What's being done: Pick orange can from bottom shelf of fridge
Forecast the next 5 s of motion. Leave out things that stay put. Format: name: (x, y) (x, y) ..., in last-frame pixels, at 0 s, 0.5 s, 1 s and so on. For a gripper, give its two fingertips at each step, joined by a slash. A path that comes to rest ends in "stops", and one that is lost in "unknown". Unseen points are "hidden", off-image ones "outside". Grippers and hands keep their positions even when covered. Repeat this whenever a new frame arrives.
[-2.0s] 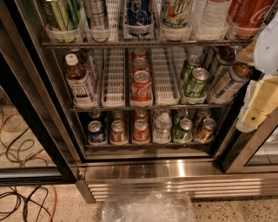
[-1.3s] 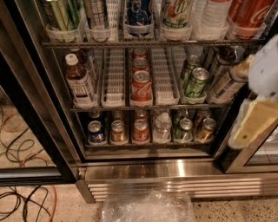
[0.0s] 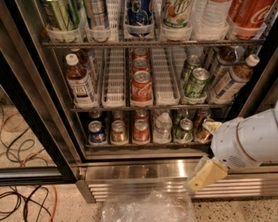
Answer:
robot gripper: (188, 188)/(204, 124) (172, 170)/(201, 123) (165, 164)/(201, 122) (160, 165)/(200, 127) (147, 169)/(192, 138) (137, 170)/(182, 143) (135, 169)/(178, 146) (133, 171)/(176, 147) (113, 191)/(155, 160) (93, 208)/(135, 172) (88, 208)/(131, 173)

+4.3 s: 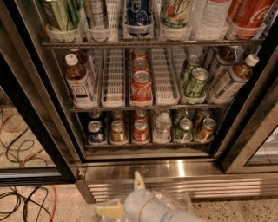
robot gripper: (94, 209)/(136, 172) (89, 208)/(132, 173) (84, 208)/(128, 174) (82, 206)/(127, 175) (82, 206)/(127, 175) (85, 195)/(130, 166) (93, 186)/(139, 159) (93, 184)/(138, 158) (98, 177)/(141, 152) (97, 173)/(140, 148) (97, 169)/(139, 144)

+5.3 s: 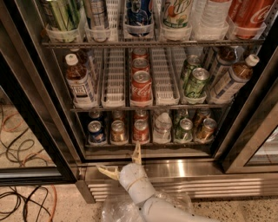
robot gripper: (97, 166)/(138, 141) (96, 162)/(137, 138) (98, 157)/(134, 136) (100, 152)/(130, 135) (103, 147)/(127, 134) (101, 150)/(132, 132) (102, 147)/(130, 131) (102, 144)/(129, 128) (102, 138)/(130, 122) (106, 133)/(127, 123) (106, 131)/(125, 122)

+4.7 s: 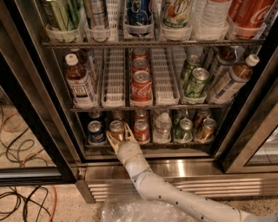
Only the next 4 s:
orange can: (117, 131) (116, 130) (115, 129) (114, 128) (113, 127) (120, 133) (120, 140) (117, 142) (114, 149)
orange can: (118, 119) (118, 119) (118, 119) (118, 120) (118, 122) (118, 127) (119, 131) stops
robot gripper: (107, 132)/(126, 123) (106, 131)/(125, 122) (105, 130)/(124, 120) (103, 129)/(122, 119) (102, 129)/(120, 117) (109, 136)/(125, 122) (111, 147)/(125, 129) (107, 148)/(122, 129) (103, 157)/(118, 136)

